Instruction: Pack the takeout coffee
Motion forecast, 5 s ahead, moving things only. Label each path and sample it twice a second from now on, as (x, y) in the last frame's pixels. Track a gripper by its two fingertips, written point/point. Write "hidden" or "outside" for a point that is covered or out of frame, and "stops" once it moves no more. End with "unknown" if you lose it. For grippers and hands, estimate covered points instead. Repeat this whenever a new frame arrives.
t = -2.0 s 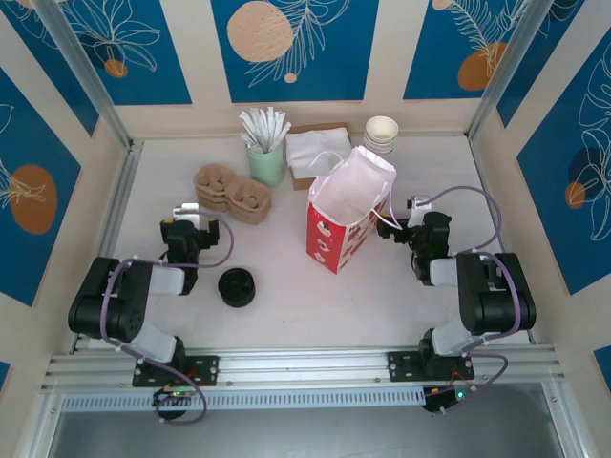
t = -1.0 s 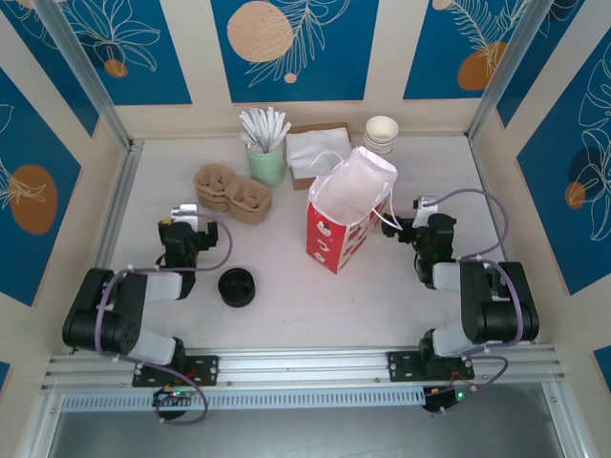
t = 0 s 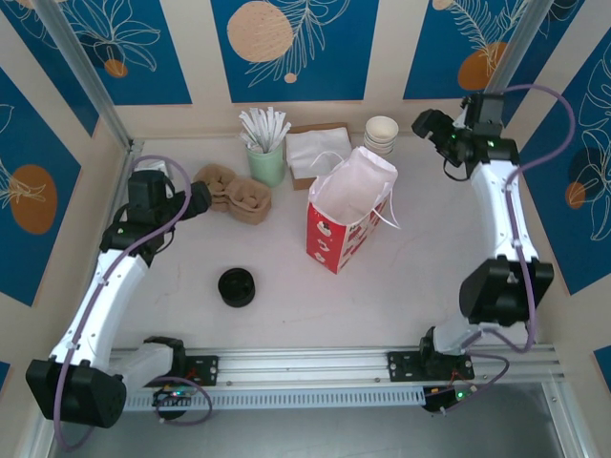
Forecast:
green paper cup: (380, 139) (380, 139) (380, 139) (380, 139) (378, 135) (392, 111) (425, 144) (418, 223) (378, 266) (338, 289) (314, 281)
robot's left gripper: (166, 202)/(200, 190) (177, 208)/(210, 196) (176, 211)/(208, 199) (176, 211)/(208, 198) (177, 212)/(209, 199) (177, 212)/(209, 199) (180, 214)/(212, 202) (193, 226)/(224, 215) (204, 241)/(236, 233) (204, 244)/(235, 236) (207, 255)/(238, 249)
robot's right gripper: (420, 125)/(443, 144) (396, 124)/(411, 134) (395, 124)/(408, 131) (396, 130)/(402, 134) (397, 126)/(397, 126) (409, 106)/(410, 106) (459, 149)/(459, 150) (443, 232)/(444, 232) (398, 263)/(399, 263) (358, 281)/(359, 281) (324, 273)/(325, 273)

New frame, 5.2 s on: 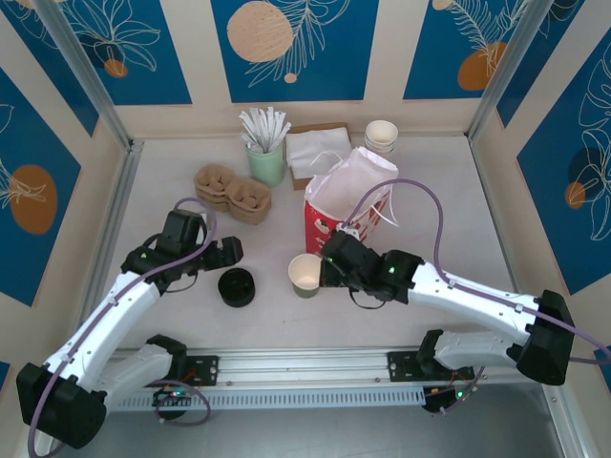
green paper cup: (305, 275) (321, 257) (315, 268) (308, 276) stops
black cup lid: (236, 284) (236, 284) (236, 284) (236, 284) (236, 284) (235, 284) (235, 282) (237, 271) (257, 251) (271, 249) (276, 247)
red and white paper bag: (347, 207) (347, 197) stops
robot's left gripper: (207, 257)/(237, 250) (207, 262)/(238, 255) (210, 269)/(240, 262) (213, 280)/(235, 275) (214, 287)/(230, 284) (218, 287)/(224, 287) (217, 285)/(221, 284) (220, 276)/(223, 275) (238, 250)/(241, 250) (256, 248)/(259, 248) (260, 246)/(263, 247)
robot's right gripper: (326, 266)/(327, 266) (341, 250)/(342, 250) (333, 262)/(333, 262) (324, 268)/(327, 268) (320, 266)/(332, 267) (324, 257)/(336, 259) (326, 253)/(339, 255) (325, 250)/(338, 252) (296, 244)/(311, 245) (280, 247)/(297, 245) (285, 246)/(296, 245)

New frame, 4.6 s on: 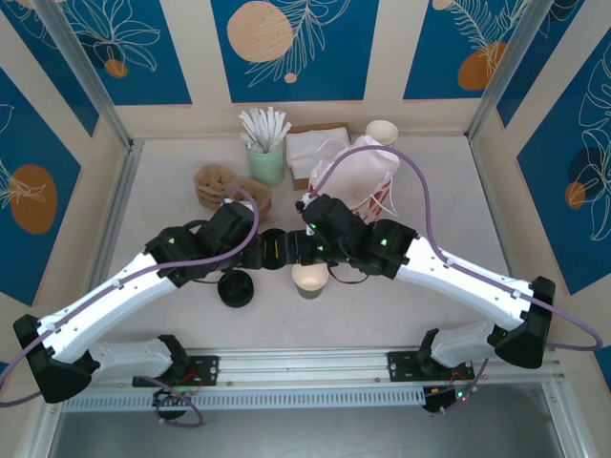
black cup lid: (273, 249) (277, 247) (282, 245) (296, 242) (311, 259) (312, 261) (313, 263) (314, 263) (316, 263) (312, 254) (299, 247)
robot's left gripper: (257, 248)/(260, 248) (260, 246)/(263, 247) (257, 242)/(268, 243) (259, 227)/(274, 240) (290, 254)/(295, 281) (297, 253)/(298, 279) (297, 255)/(298, 277) (298, 257)/(298, 274) (301, 266)/(301, 272) (301, 257)/(302, 259) (285, 251)/(285, 251)
robot's right gripper: (281, 248)/(296, 245) (287, 246)/(296, 244) (296, 241)/(299, 241) (310, 241)/(313, 241) (325, 259)/(328, 259) (328, 263)/(330, 264) (327, 264)/(329, 265) (327, 265)/(329, 265) (325, 263)/(332, 265) (329, 246)/(345, 250) (347, 249)/(362, 253)

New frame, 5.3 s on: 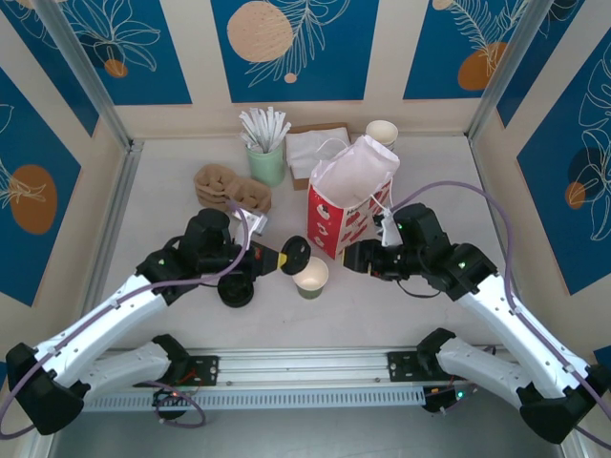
black cup lid: (295, 255) (302, 263) (305, 270) stops
robot's left gripper: (282, 257)/(282, 257) (289, 262)/(289, 262) (293, 267)/(293, 267) (294, 269)/(296, 268) (292, 270)/(296, 269) (291, 274)/(296, 272) (290, 275)/(296, 273) (290, 277)/(298, 274) (291, 275)/(301, 273) stops
robot's right gripper: (343, 259)/(357, 263) (340, 267)/(352, 273) (335, 266)/(346, 273) (330, 263)/(341, 270) (326, 266)/(337, 273) (325, 267)/(336, 274) (325, 268)/(336, 274) (324, 268)/(336, 274) (324, 269)/(336, 276) stops

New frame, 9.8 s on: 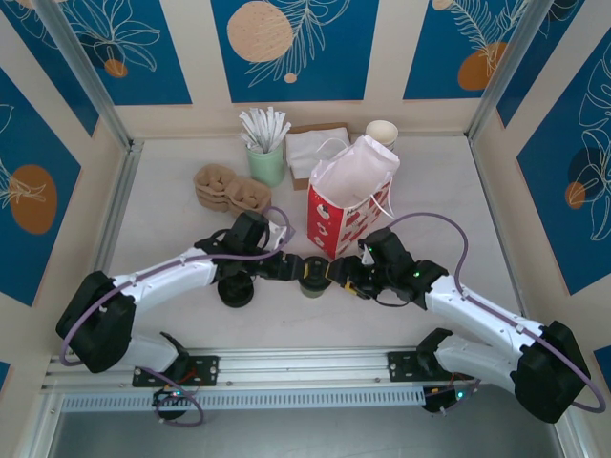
brown pulp cup carrier: (233, 190) (233, 190) (233, 190) (233, 190) (233, 190) (233, 190) (233, 190) (234, 185) (227, 166) (216, 159) (245, 168)
robot's left gripper: (294, 273)/(306, 273) (286, 267)/(301, 268) (272, 247)/(289, 248) (226, 217)/(245, 208) (220, 214)/(235, 201) (229, 206)/(238, 196) (232, 206)/(239, 198) (236, 201)/(239, 198) (234, 187)/(234, 186) (211, 178)/(211, 178) (238, 199)/(238, 199)
robot's right gripper: (329, 275)/(343, 283) (327, 274)/(342, 282) (327, 269)/(343, 278) (344, 263)/(359, 271) (364, 234)/(378, 241) (363, 235)/(375, 242) (365, 234)/(377, 241) (367, 234)/(379, 242) (368, 234)/(379, 242) (362, 224)/(371, 227) (336, 215)/(343, 210)

